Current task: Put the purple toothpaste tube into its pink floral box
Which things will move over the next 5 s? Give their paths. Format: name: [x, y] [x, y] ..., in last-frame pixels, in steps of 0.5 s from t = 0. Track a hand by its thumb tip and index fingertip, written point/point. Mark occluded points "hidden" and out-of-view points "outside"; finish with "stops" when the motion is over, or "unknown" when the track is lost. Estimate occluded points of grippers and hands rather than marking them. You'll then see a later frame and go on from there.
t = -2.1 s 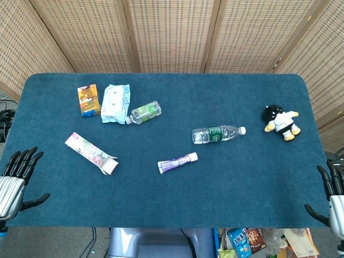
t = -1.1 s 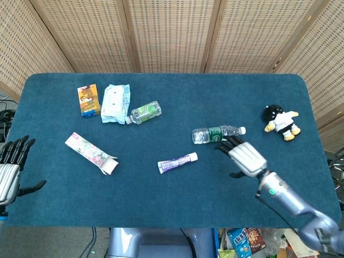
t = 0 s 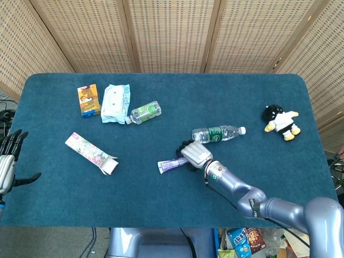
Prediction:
purple toothpaste tube: [177, 163] [178, 164] [180, 164] [199, 160] [212, 161] [217, 159] [220, 158] [225, 152] [233, 143] [221, 147] [214, 149]
pink floral box: [91, 153] [91, 153] [91, 153] [91, 153] [91, 153] [91, 153] [94, 151] [113, 142] [146, 126] [159, 128] [169, 130]
left robot hand: [40, 174]/[28, 132] [40, 173]/[27, 132] [43, 170]/[33, 129] [51, 155]/[54, 115] [77, 153]/[97, 124] [82, 161]/[104, 136] [92, 161]/[113, 143] [110, 149]/[126, 136] [140, 134]/[159, 122] [153, 136]/[172, 126] [164, 139]/[184, 130]
right robot hand: [189, 168]/[177, 154] [188, 168]/[179, 157] [190, 167]/[183, 156] [206, 163]/[202, 153] [219, 164]/[216, 154] [223, 162]/[220, 152] [226, 161]/[223, 151] [233, 155]/[230, 145] [240, 147]/[239, 137] [229, 151]/[228, 140] [219, 153]/[219, 141]

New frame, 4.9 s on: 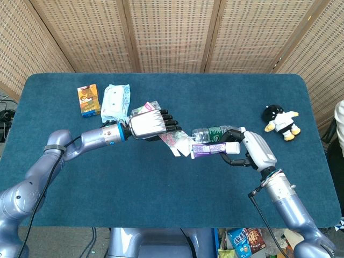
purple toothpaste tube: [215, 149] [209, 148] [213, 142] [218, 137] [220, 133] [226, 126] [226, 121] [227, 117] [226, 113] [222, 114] [218, 120]
pink floral box: [167, 130] [176, 132] [182, 134] [187, 135] [195, 135] [202, 132] [203, 130] [207, 129] [209, 130] [211, 127] [213, 126]
left robot hand: [162, 138]/[182, 129] [171, 140]/[191, 132] [177, 141]/[197, 131] [182, 142]/[200, 130] [188, 142]/[205, 127] [195, 141]/[208, 122] [198, 139]/[208, 117] [203, 139]/[211, 116] [206, 140]/[214, 116] [207, 137]/[214, 112] [209, 135]/[215, 111]
right robot hand: [221, 153]/[220, 142] [213, 152]/[213, 140] [217, 146]/[217, 134] [222, 141]/[222, 128] [223, 137]/[224, 123] [227, 130]/[230, 113] [227, 124]/[232, 107] [226, 122]/[233, 104] [225, 118]/[232, 100] [222, 119]/[226, 100] [220, 126]/[222, 99]

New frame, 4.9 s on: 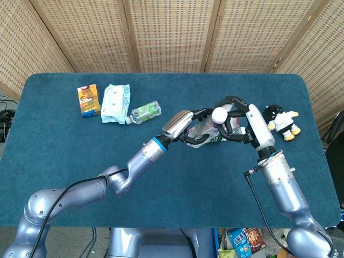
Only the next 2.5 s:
pink floral box: [212, 126] [214, 127] [210, 125] [178, 135] [156, 144] [157, 146]
left robot hand: [209, 135]/[214, 111] [210, 137]/[216, 113] [205, 135]/[212, 111] [173, 142]/[186, 127] [155, 149]/[168, 137] [142, 146]/[160, 123]
right robot hand: [219, 126]/[216, 106] [225, 126]/[245, 74] [247, 120]/[271, 68] [274, 129]/[295, 83] [279, 138]/[298, 96] [279, 149]/[294, 106]

